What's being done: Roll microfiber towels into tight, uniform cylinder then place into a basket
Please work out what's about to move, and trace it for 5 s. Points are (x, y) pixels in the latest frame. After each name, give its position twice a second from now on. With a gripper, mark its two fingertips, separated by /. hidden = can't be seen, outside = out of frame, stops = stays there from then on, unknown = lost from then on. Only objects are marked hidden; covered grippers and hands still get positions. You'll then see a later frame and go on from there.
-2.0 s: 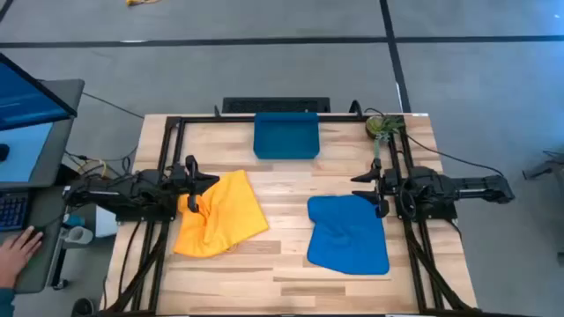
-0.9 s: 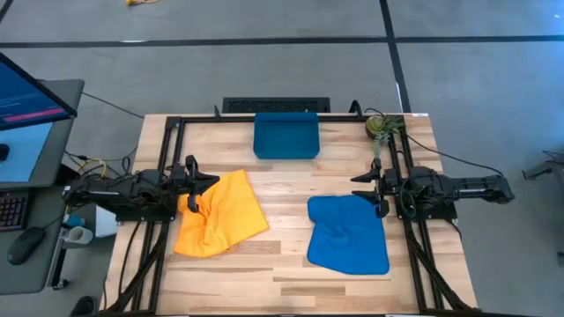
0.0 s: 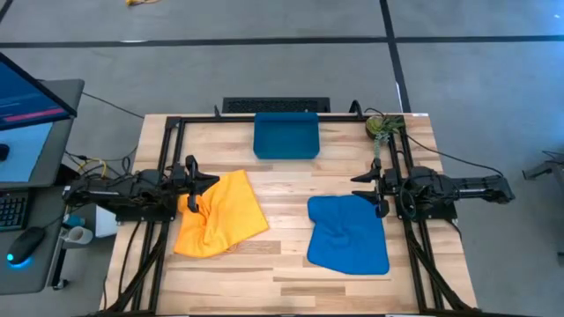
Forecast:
robot's left gripper: (220, 178)/(220, 178) (220, 178)/(220, 178) (220, 178)/(220, 178) (220, 178)/(220, 178) (220, 189)/(220, 190) (221, 183)/(219, 194) (212, 169)/(210, 183) (226, 200)/(225, 212) (206, 231)/(206, 243) (193, 250)/(194, 262) (188, 251)/(189, 262)

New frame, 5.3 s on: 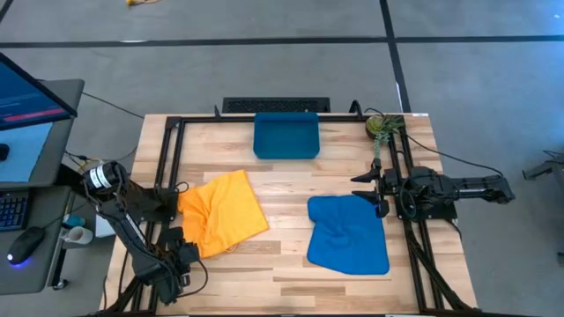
yellow microfiber towel: (219, 215) (219, 215) (219, 215) (222, 224) (224, 229) stops
robot's left gripper: (187, 248)/(189, 259) (188, 244)/(188, 248) (193, 249)/(193, 249) (207, 275)/(207, 275) (201, 289)/(201, 289) (201, 288)/(201, 288) (203, 284)/(203, 284) stops
robot's right gripper: (352, 193)/(350, 180) (352, 193)/(350, 180) (352, 193)/(350, 180) (352, 193)/(350, 180) (352, 192)/(350, 180) (356, 187)/(354, 175) (374, 173)/(371, 160) (342, 189)/(340, 175) (321, 208)/(320, 194) (301, 220)/(299, 206) (282, 233)/(279, 220)

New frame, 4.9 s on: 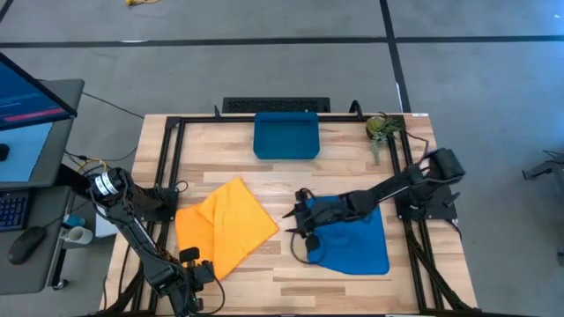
yellow microfiber towel: (224, 230) (224, 230) (224, 230) (224, 230) (225, 230) (229, 229) (240, 233) (250, 239) (250, 237) (250, 233) (257, 228)
robot's left gripper: (203, 283)/(203, 283) (203, 283)/(203, 283) (203, 283)/(203, 283) (205, 282)/(205, 282) (210, 276)/(210, 276) (210, 279)/(210, 279) (208, 274)/(208, 274) (206, 282)/(206, 282) (201, 250)/(201, 250) (189, 246)/(189, 246) (216, 238)/(216, 238)
robot's right gripper: (285, 231)/(282, 218) (275, 238)/(272, 225) (276, 236)/(272, 224) (276, 233)/(274, 223) (278, 233)/(278, 232) (285, 238)/(285, 238) (300, 244)/(300, 244) (311, 267)/(311, 267) (301, 240)/(301, 240) (296, 253)/(296, 253) (305, 224)/(305, 224)

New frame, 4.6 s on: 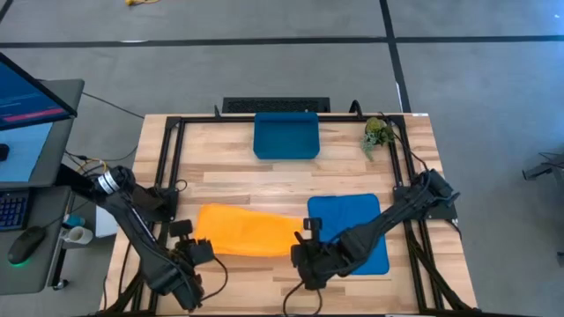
yellow microfiber towel: (250, 232) (258, 226) (260, 210) (261, 194) (262, 166) (256, 174) (254, 228) (253, 197) (252, 166) (252, 165) (254, 209)
robot's left gripper: (196, 246)/(196, 246) (218, 233)/(218, 233) (216, 195)/(216, 195) (220, 173)/(220, 173) (215, 143)/(215, 143) (211, 179)/(211, 179) (198, 235)/(198, 235) (205, 213)/(205, 213) (213, 142)/(213, 142) (209, 172)/(209, 172) (210, 232)/(210, 232)
robot's right gripper: (297, 247)/(297, 247) (308, 218)/(308, 218) (308, 184)/(308, 184) (304, 182)/(304, 182) (309, 146)/(309, 146) (299, 185)/(299, 185) (293, 244)/(293, 244) (302, 203)/(302, 203) (306, 139)/(306, 139) (290, 186)/(290, 186) (297, 236)/(297, 236)

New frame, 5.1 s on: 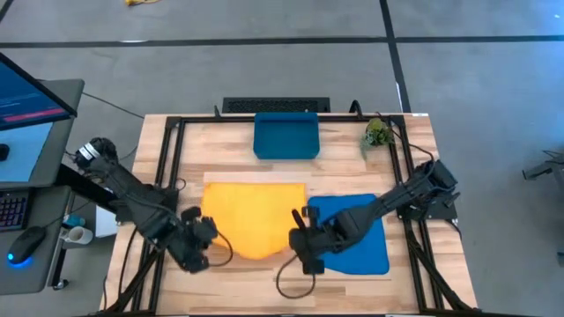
yellow microfiber towel: (254, 218) (256, 230) (256, 225) (257, 218) (256, 215) stops
robot's left gripper: (212, 243)/(212, 243) (210, 264)/(210, 264) (202, 244)/(202, 244) (206, 208)/(206, 208) (218, 192)/(218, 192) (215, 188)/(215, 188) (215, 185)/(215, 185) (215, 184)/(218, 187) (216, 191)/(219, 196) (257, 206)/(260, 212) (265, 206)/(268, 212)
robot's right gripper: (297, 243)/(297, 243) (308, 266)/(308, 266) (300, 243)/(300, 242) (301, 222)/(301, 222) (304, 213)/(304, 213) (302, 210)/(302, 209) (301, 207)/(301, 207) (300, 208)/(301, 206) (310, 205)/(313, 196) (317, 208)/(320, 199) (308, 209)/(311, 200)

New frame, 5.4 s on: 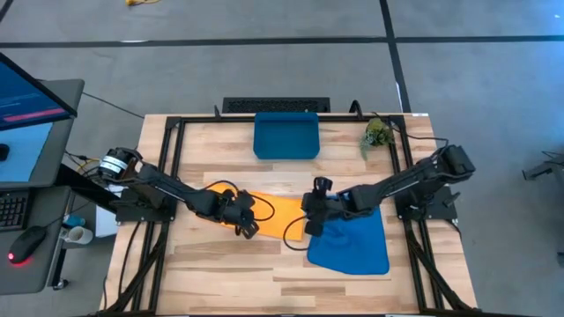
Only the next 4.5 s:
robot's left gripper: (251, 211)/(254, 216) (246, 195)/(250, 200) (238, 201)/(242, 206) (241, 195)/(245, 200) (242, 198)/(246, 202) (257, 198)/(259, 201) (283, 220)/(283, 224) (294, 237)/(294, 241) (275, 263)/(273, 267) (257, 261)/(256, 265)
robot's right gripper: (300, 209)/(303, 199) (296, 209)/(298, 201) (299, 217)/(302, 210) (300, 221)/(302, 214) (310, 221)/(312, 213) (308, 215)/(310, 207) stops

